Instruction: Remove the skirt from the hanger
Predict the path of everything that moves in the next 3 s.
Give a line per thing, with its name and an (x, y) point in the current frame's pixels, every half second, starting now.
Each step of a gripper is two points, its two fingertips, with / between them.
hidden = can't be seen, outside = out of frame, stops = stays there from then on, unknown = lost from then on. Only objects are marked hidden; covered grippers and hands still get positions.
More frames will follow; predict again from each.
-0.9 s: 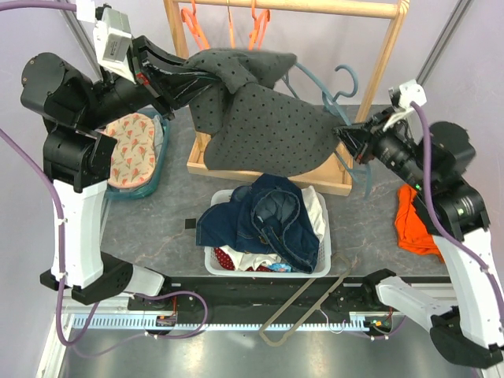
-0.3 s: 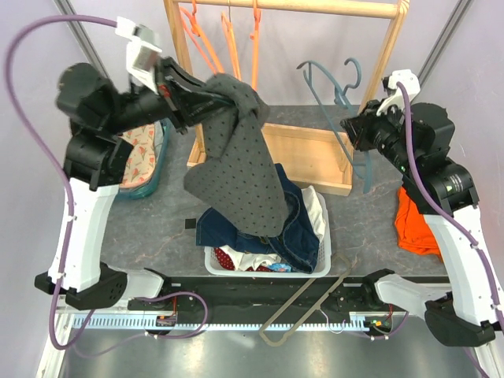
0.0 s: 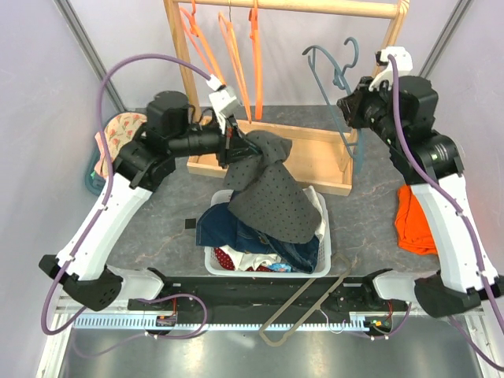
grey dotted skirt: (271, 190) (268, 210) (266, 219) (263, 218) stops
blue-grey hanger: (339, 98) (340, 72) (340, 59) (341, 57) (341, 57) (343, 56) (346, 54)
robot's left gripper: (260, 149)/(260, 149) (246, 206)/(246, 206) (230, 226)/(230, 232) (230, 194)/(235, 223) (230, 143)/(245, 176) (150, 135)/(176, 148) (159, 150)/(183, 160)
robot's right gripper: (343, 101)/(345, 101) (343, 73)/(345, 73) (341, 58)/(342, 58) (335, 61)/(339, 62) (335, 85)/(363, 89) (343, 141)/(374, 143) (327, 161)/(357, 159)

